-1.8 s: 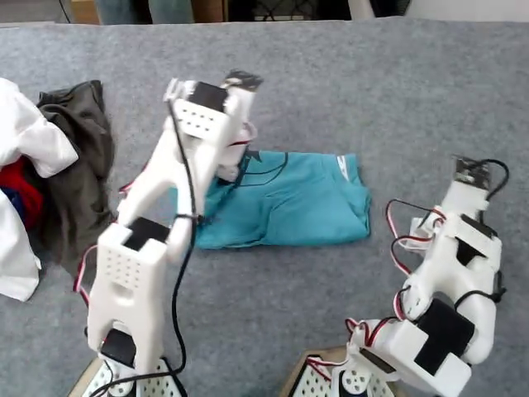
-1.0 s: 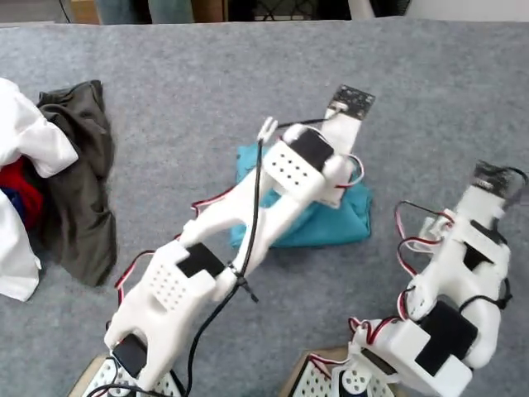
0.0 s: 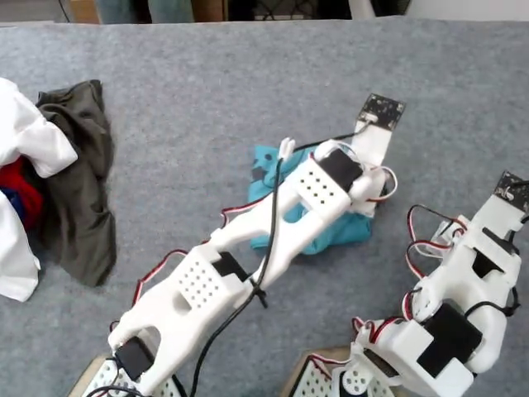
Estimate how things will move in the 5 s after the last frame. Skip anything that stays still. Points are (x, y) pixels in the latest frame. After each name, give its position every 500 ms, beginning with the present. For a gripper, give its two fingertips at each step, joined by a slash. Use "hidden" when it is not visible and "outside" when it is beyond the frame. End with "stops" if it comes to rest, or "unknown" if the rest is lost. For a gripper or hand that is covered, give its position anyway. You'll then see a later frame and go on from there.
left gripper: (352, 203)/(366, 212) (264, 189)/(278, 194) (176, 175)/(189, 176) (139, 167)/(152, 167) stops
right gripper: (436, 241)/(441, 244) (388, 211)/(393, 212) (339, 180)/(344, 179) (314, 177)/(320, 175) (324, 179)/(330, 178) (329, 182)/(334, 180) (309, 176)/(315, 175) (319, 192)/(324, 190) (348, 220)/(354, 219) (320, 195)/(325, 193) (331, 210)/(337, 209)

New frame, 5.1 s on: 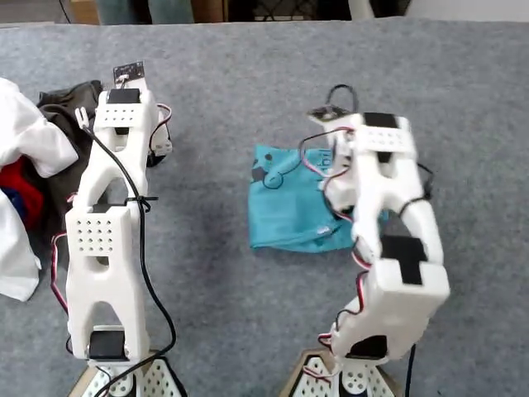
left gripper: (141, 165)/(155, 165) (141, 165)/(155, 165) (141, 165)/(155, 165) (167, 154)/(182, 155) (245, 155)/(261, 157) (263, 160)/(273, 163) (262, 157)/(270, 160) (257, 148)/(271, 151) (211, 161)/(225, 163) (154, 180)/(168, 180) (97, 198)/(111, 197)
right gripper: (336, 216)/(342, 215) (387, 238)/(392, 240) (355, 238)/(361, 238) (367, 243)/(373, 244) (376, 242)/(384, 244) (367, 259)/(374, 261) (384, 256)/(391, 258) (366, 249)/(376, 250) (357, 245)/(369, 247) (354, 243)/(366, 245) (351, 240)/(363, 244)

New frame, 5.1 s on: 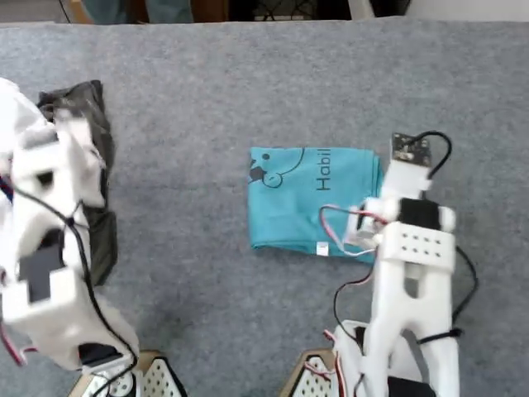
teal printed shirt: (316, 202) (316, 202) (316, 200) (314, 198) (377, 159) (401, 162) (406, 165) stops
white shirt: (21, 178) (21, 178) (21, 178) (21, 178) (21, 178) (21, 178) (21, 178) (21, 178) (35, 179) (70, 182) (184, 227)
red shirt: (18, 192) (18, 192) (18, 192) (18, 192) (18, 192) (18, 192) (18, 192) (18, 192) (18, 200) (18, 222) (51, 179)
dark blue shirt: (12, 203) (12, 203) (12, 203) (12, 203) (12, 203) (12, 203) (12, 203) hidden (14, 214) (20, 244) (120, 256)
left gripper: (86, 202)/(100, 200) (104, 237)/(117, 237) (104, 237)/(117, 237) (104, 237)/(117, 237) (104, 237)/(117, 237) (104, 237)/(117, 237) (89, 227)/(104, 225) (7, 211)/(25, 208) (31, 204)/(38, 201) (109, 171)/(115, 170) (250, 283)/(260, 282)
right gripper: (350, 240)/(362, 243) (326, 225)/(341, 232) (328, 218)/(335, 231) (331, 218)/(336, 223) (401, 156)/(406, 160) (435, 165)/(440, 170) (441, 152)/(450, 165) (444, 151)/(453, 167) (443, 154)/(452, 174) stops

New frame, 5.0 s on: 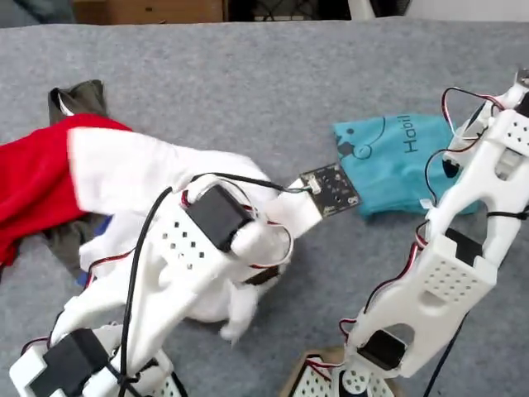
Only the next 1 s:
white shirt: (184, 227) (205, 238) (205, 238)
dark blue shirt: (120, 256) (132, 268) (132, 268)
left gripper: (250, 283)/(260, 282) (159, 195)/(175, 185) (48, 265)/(64, 258)
right gripper: (443, 157)/(450, 176) (364, 146)/(373, 161) (234, 189)/(247, 208)

